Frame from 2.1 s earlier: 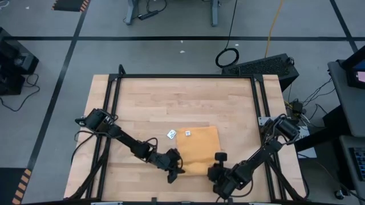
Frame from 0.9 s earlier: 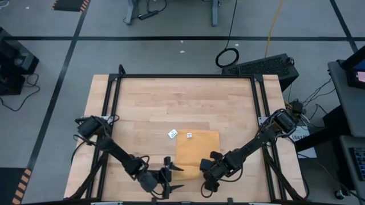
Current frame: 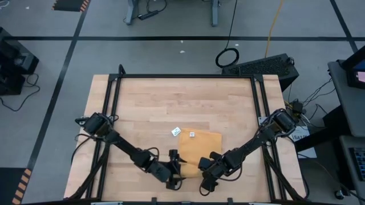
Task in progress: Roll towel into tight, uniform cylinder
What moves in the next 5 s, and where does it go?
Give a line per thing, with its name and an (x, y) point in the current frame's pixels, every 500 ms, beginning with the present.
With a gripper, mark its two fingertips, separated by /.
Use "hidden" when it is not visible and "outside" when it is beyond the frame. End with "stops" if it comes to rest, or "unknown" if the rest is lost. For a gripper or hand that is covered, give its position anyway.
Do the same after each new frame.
orange towel: (198, 154) (198, 154) (195, 158) (194, 160) (194, 159) (194, 159) (194, 159) (194, 159) stops
robot's left gripper: (187, 163)/(186, 178) (185, 171)/(184, 175) (181, 181)/(181, 182) (182, 177)/(182, 177) (181, 176)/(182, 177) (182, 176)/(182, 177) (186, 172)/(186, 178) (184, 164)/(182, 175) (182, 172)/(181, 188) (183, 165)/(183, 179) (185, 168)/(186, 173)
robot's right gripper: (204, 175)/(204, 174) (204, 174)/(204, 174) (211, 182)/(211, 173) (216, 188)/(216, 177) (210, 190)/(209, 179) (206, 181)/(206, 171) (208, 180)/(208, 169) stops

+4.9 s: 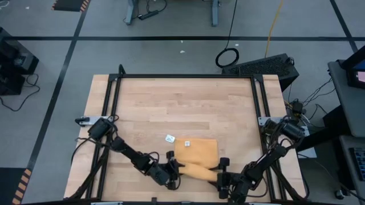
orange towel: (196, 159) (198, 163) (201, 170) (199, 171) (197, 173) (195, 173) (192, 171) (189, 168) (189, 167) (190, 168) (192, 168)
robot's left gripper: (185, 167)/(185, 174) (187, 174)/(188, 176) (189, 178)/(190, 180) (189, 181)/(190, 183) (187, 184)/(186, 190) (181, 187)/(178, 195) (179, 167)/(177, 180) (178, 178)/(176, 191) (177, 168)/(177, 184) (175, 168)/(175, 175) (176, 171)/(176, 174)
robot's right gripper: (208, 181)/(209, 169) (217, 190)/(216, 175) (219, 193)/(218, 179) (214, 187)/(214, 180) (212, 181)/(212, 180) (210, 180)/(211, 179) (207, 177)/(207, 177) (203, 173)/(203, 173) (203, 173)/(203, 173) (202, 175)/(203, 172) (210, 192)/(208, 177)

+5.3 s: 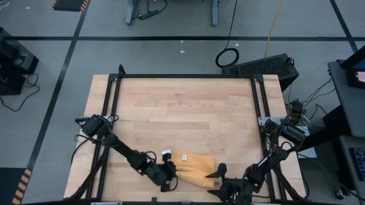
robot's left gripper: (178, 173)/(178, 176) (181, 171)/(181, 172) (181, 170)/(182, 172) (175, 165)/(175, 175) (179, 169)/(178, 181) (179, 168)/(178, 179) (180, 169)/(179, 180) (180, 163)/(178, 179) (180, 162)/(180, 172) (181, 167)/(182, 169) (184, 167)/(185, 170)
robot's right gripper: (208, 191)/(206, 177) (208, 186)/(207, 173) (206, 174)/(208, 166) (205, 173)/(206, 169) (202, 174)/(203, 172) (201, 173)/(202, 171) (201, 174)/(202, 172) (201, 175)/(202, 172) (202, 177)/(203, 173) (213, 187)/(210, 173) (216, 187)/(213, 173)

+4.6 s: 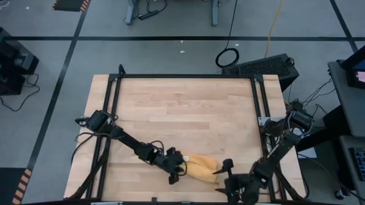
orange towel: (195, 166) (195, 165) (195, 164) (195, 164) (195, 163) (194, 160) (193, 157) (192, 158) (192, 159) stops
robot's left gripper: (182, 168)/(182, 171) (184, 167)/(185, 169) (185, 165)/(186, 167) (186, 165)/(187, 167) (184, 168)/(184, 174) (188, 162)/(186, 173) (185, 157)/(184, 172) (185, 156)/(184, 167) (186, 165)/(186, 166) (187, 163)/(187, 164) (186, 162)/(186, 162)
robot's right gripper: (215, 189)/(212, 174) (214, 185)/(213, 172) (208, 180)/(208, 167) (205, 173)/(206, 163) (205, 168)/(206, 167) (203, 165)/(204, 164) (201, 165)/(202, 163) (201, 165)/(202, 163) (204, 172)/(204, 168) (215, 175)/(213, 164) (211, 176)/(210, 170)

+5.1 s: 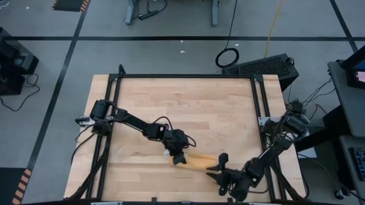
robot's left gripper: (185, 162)/(186, 162) (185, 159)/(185, 160) (187, 159)/(187, 162) (182, 158)/(183, 162) (185, 140)/(185, 147) (194, 153)/(195, 161) (195, 158)/(196, 166) (194, 162)/(195, 163) (190, 162)/(190, 162) (190, 163)/(190, 164) (193, 162)/(193, 163)
robot's right gripper: (208, 173)/(208, 169) (200, 162)/(200, 161) (205, 154)/(205, 154) (205, 156)/(205, 156) (205, 156)/(205, 156) (205, 156)/(205, 156) (205, 156)/(205, 156) (205, 156)/(205, 156) (205, 156)/(205, 156) (202, 158)/(202, 158) (196, 160)/(196, 160)

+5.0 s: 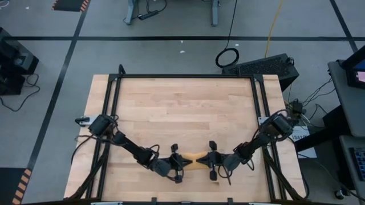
robot's left gripper: (193, 162)/(193, 163) (187, 160)/(187, 160) (186, 156)/(187, 156) (189, 153)/(189, 153) (182, 143)/(182, 143) (175, 136)/(175, 136) (168, 131)/(168, 131) (158, 129)/(158, 129) (154, 127)/(154, 128) (150, 126)/(150, 126) (147, 123)/(147, 124)
robot's right gripper: (196, 160)/(196, 160) (197, 160)/(197, 160) (196, 161)/(196, 161) (210, 154)/(210, 154) (221, 145)/(221, 145) (227, 143)/(227, 143) (225, 139)/(225, 139) (222, 132)/(222, 132) (223, 131)/(223, 131) (228, 129)/(228, 129) (230, 128)/(230, 128)

